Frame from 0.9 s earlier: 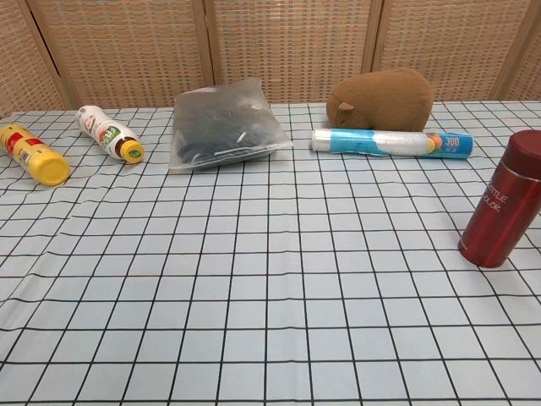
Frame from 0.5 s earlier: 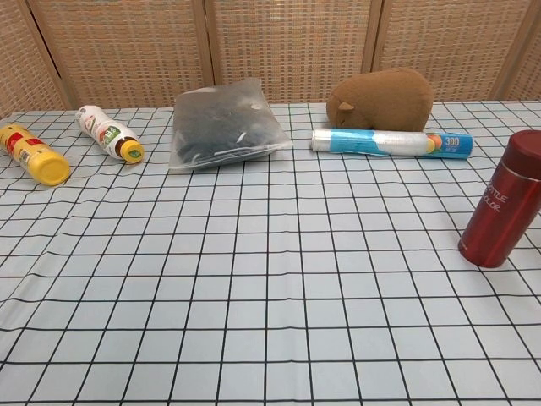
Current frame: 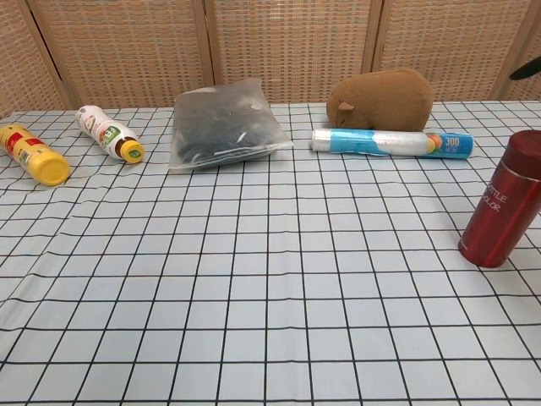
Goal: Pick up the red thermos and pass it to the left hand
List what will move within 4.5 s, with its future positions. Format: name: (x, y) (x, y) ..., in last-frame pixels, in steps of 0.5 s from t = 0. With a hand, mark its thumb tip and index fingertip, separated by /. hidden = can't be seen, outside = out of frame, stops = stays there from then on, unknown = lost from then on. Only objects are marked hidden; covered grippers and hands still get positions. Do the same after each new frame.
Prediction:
red thermos: (506, 200) (506, 200) (497, 190) (467, 163) (376, 109) (304, 91) (271, 94) (266, 96) (263, 99) (261, 107)
left robot hand: outside outside outside outside (68, 151)/(93, 51) (157, 155)/(174, 73) (249, 158)/(256, 89) (296, 153)/(283, 95) (306, 136)/(298, 107) (310, 136)/(296, 104)
right robot hand: (539, 118)/(511, 77) (539, 182)/(483, 139) (529, 183)/(484, 143) (497, 162)/(462, 121) (398, 103)/(373, 56) (319, 86)/(301, 35) (284, 91)/(266, 40) (276, 91)/(258, 41) (277, 93)/(262, 41) (281, 81)/(269, 3)

